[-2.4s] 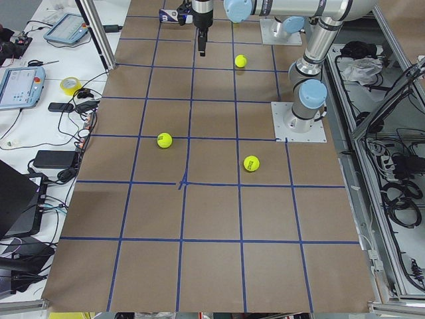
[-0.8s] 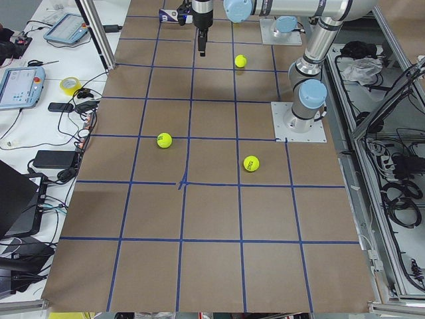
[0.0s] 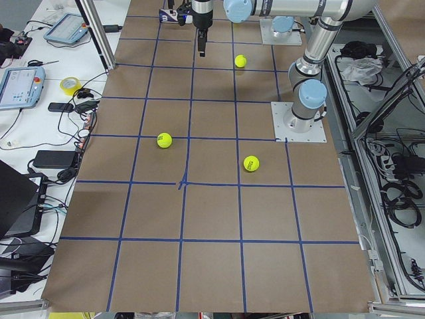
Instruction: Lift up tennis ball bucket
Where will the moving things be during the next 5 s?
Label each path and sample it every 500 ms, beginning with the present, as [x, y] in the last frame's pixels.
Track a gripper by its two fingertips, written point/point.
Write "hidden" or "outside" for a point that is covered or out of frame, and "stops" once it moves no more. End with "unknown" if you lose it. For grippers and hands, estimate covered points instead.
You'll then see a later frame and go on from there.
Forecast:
white and blue tennis ball can: [176, 17] [177, 17] [177, 17] [177, 17] [177, 17] [177, 17] [176, 18] [175, 18] [173, 19] [175, 32] [177, 46]
robot's right gripper: [173, 15]/[174, 7] [174, 20]/[174, 12] [175, 22]/[176, 14] [177, 24]/[177, 16] [177, 25]/[178, 17] [178, 26]/[178, 18] [177, 25]/[177, 19] [175, 21]/[175, 15] [173, 26]/[172, 20] [179, 42]/[173, 35] [183, 53]/[173, 48]

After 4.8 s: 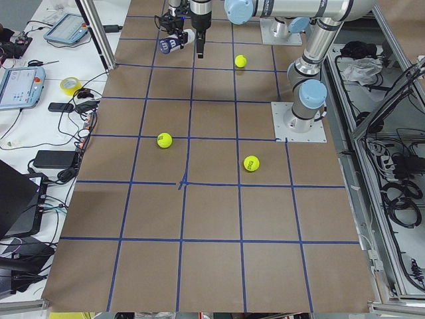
white and blue tennis ball can: [177, 41] [179, 56] [186, 69] [188, 73] [188, 75] stops
robot's left gripper: [201, 59]/[202, 45] [199, 62]/[200, 48] [198, 65]/[198, 50] [198, 69]/[197, 53] [198, 69]/[197, 54] [198, 70]/[197, 54] [197, 73]/[196, 57] [188, 78]/[187, 61] [181, 84]/[180, 67] [180, 89]/[179, 71] [184, 89]/[183, 72]
robot's right gripper: [182, 49]/[173, 43] [187, 61]/[175, 56] [195, 72]/[183, 70] [195, 78]/[183, 76] [197, 79]/[182, 78] [196, 77]/[181, 74] [190, 59]/[175, 54] [188, 31]/[175, 26] [194, 7]/outside outside outside

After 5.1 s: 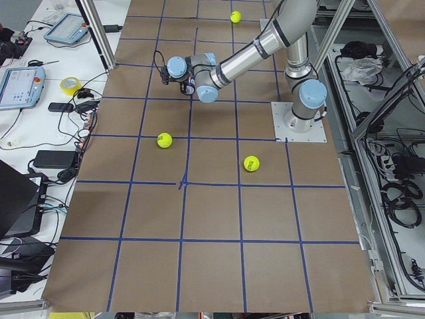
white and blue tennis ball can: [188, 76] [188, 76] [187, 75] [187, 74] [181, 74] [176, 74] [171, 74] [168, 73] stops
robot's left gripper: [185, 88]/[184, 72] [188, 87]/[186, 71] [189, 87]/[187, 73] [186, 81]/[185, 77] [177, 76]/[176, 73] [168, 67]/[168, 66] [165, 62]/[165, 62] [164, 58]/[164, 58] [164, 58]/[164, 57] [164, 60]/[165, 54] [165, 55]/[167, 44]

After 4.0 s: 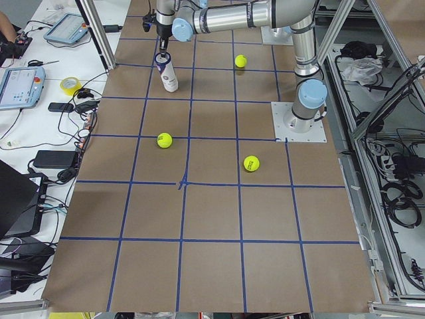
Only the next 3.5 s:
robot's left gripper: [164, 58]/[164, 57] [164, 60]/[165, 54] [165, 55]/[167, 43] [170, 49]/[172, 37] [180, 53]/[182, 40] [193, 55]/[194, 41] [195, 54]/[196, 40] [197, 54]/[198, 40]

